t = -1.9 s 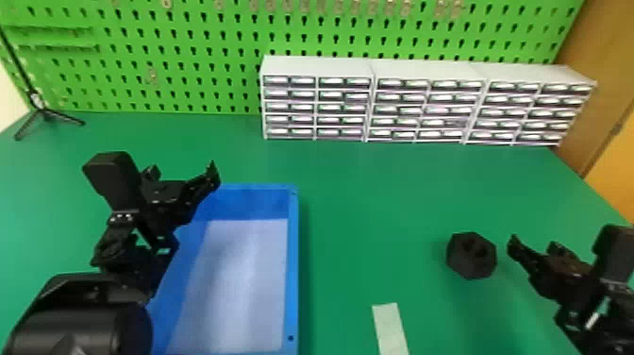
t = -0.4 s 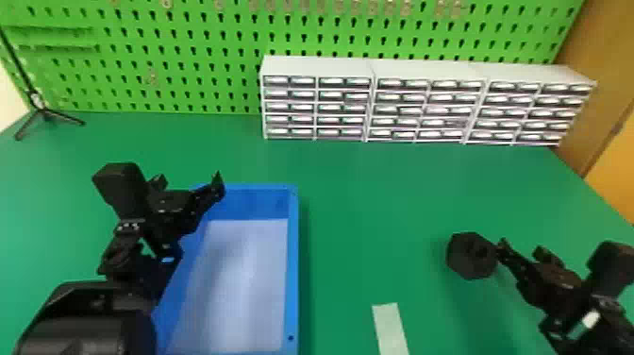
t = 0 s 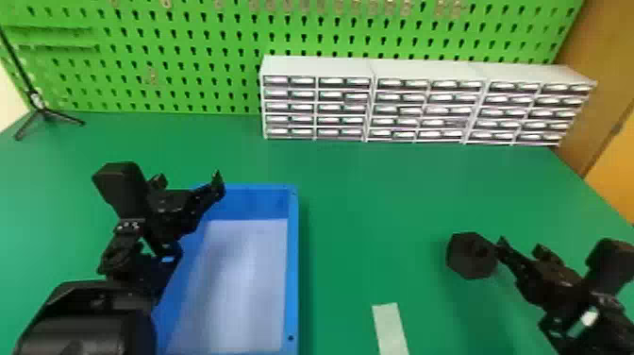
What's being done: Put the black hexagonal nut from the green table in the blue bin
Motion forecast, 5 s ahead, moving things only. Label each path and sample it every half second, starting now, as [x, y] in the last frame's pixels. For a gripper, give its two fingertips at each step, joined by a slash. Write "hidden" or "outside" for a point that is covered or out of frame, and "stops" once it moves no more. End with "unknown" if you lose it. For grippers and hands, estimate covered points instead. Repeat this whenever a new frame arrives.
robot's right gripper: [503, 235]/[535, 242] [503, 231]/[537, 237] [498, 238]/[533, 243] [509, 239]/[547, 244] [508, 244]/[547, 249] [512, 252]/[553, 257] [518, 221]/[561, 223] [508, 229]/[551, 231] [506, 245]/[548, 246] [512, 249]/[555, 251] [514, 245]/[557, 246]

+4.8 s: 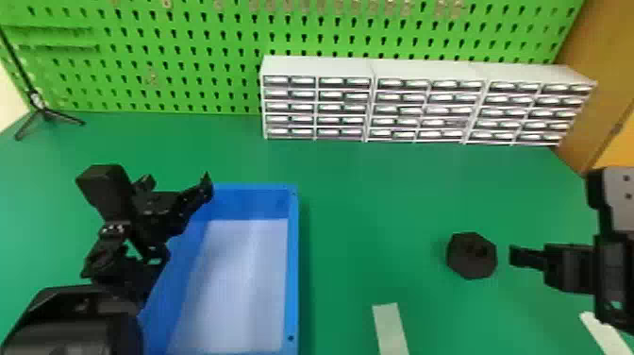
robot's left gripper: [157, 175]/[209, 173] [158, 174]/[210, 173] [161, 173]/[212, 171] [163, 173]/[214, 171] [167, 172]/[218, 171] [169, 173]/[220, 172] stops
robot's right gripper: [513, 248]/[556, 249] [515, 241]/[559, 243] [516, 246]/[560, 248] [509, 253]/[551, 255] [498, 246]/[537, 248] [484, 234]/[520, 236] [466, 234]/[500, 235] [451, 235]/[482, 235] [445, 238]/[475, 238] [443, 242]/[473, 242] [441, 245]/[471, 245]

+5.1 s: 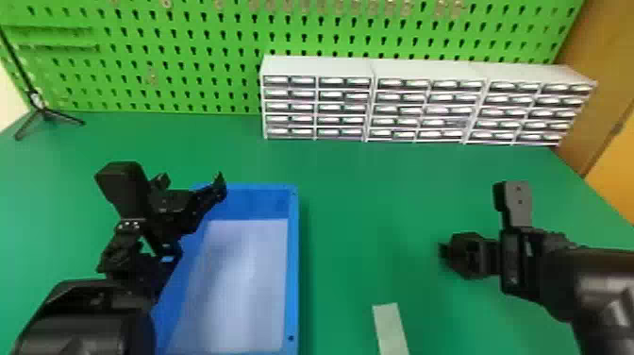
black hexagonal nut: [472, 255] [472, 256] [473, 258] [477, 261] [477, 261] [472, 259] [467, 257] [472, 239] [479, 194] [444, 139] [370, 133]
robot's right gripper: [441, 245]/[470, 246] [442, 243]/[471, 243] [440, 246]/[470, 246] [438, 251]/[467, 251] [438, 253]/[466, 253] [440, 254]/[459, 254] [440, 255]/[453, 254] [446, 242]/[458, 241] [463, 190]/[474, 188] [424, 135]/[435, 133] [351, 131]/[361, 126]

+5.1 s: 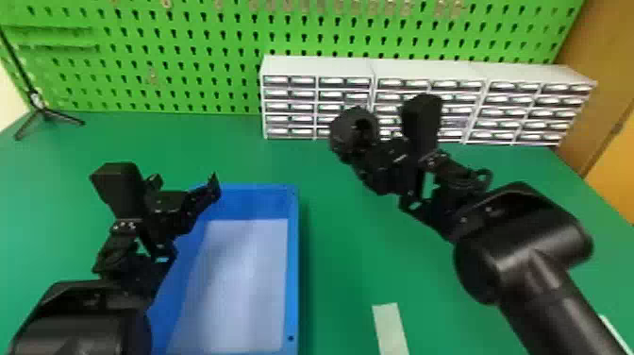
black hexagonal nut: [355, 133] [293, 154] [256, 171] [237, 178] [234, 186] [233, 225] [233, 263] [233, 294] stops
robot's left gripper: [164, 175]/[215, 174] [160, 174]/[211, 172] [157, 171]/[210, 169] [154, 169]/[206, 167] [150, 169]/[203, 166] [145, 170]/[198, 168] [145, 171]/[198, 168] [146, 173]/[198, 170] stops
robot's right gripper: [336, 135]/[346, 130] [275, 159]/[284, 152] [236, 179]/[245, 171] [215, 187]/[224, 178] [214, 187]/[224, 179] [212, 195]/[236, 173] [216, 193]/[240, 171] [248, 177]/[272, 160] [299, 162]/[323, 150] [358, 153]/[383, 147] [418, 158]/[445, 158]

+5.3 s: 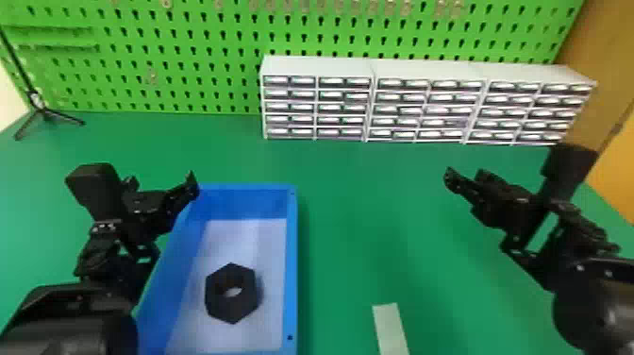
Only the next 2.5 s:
robot's right gripper: [448, 166]/[475, 168] [470, 183]/[498, 186] [472, 187]/[500, 190] [461, 190]/[487, 194] [438, 192]/[461, 196] [428, 188]/[450, 192]

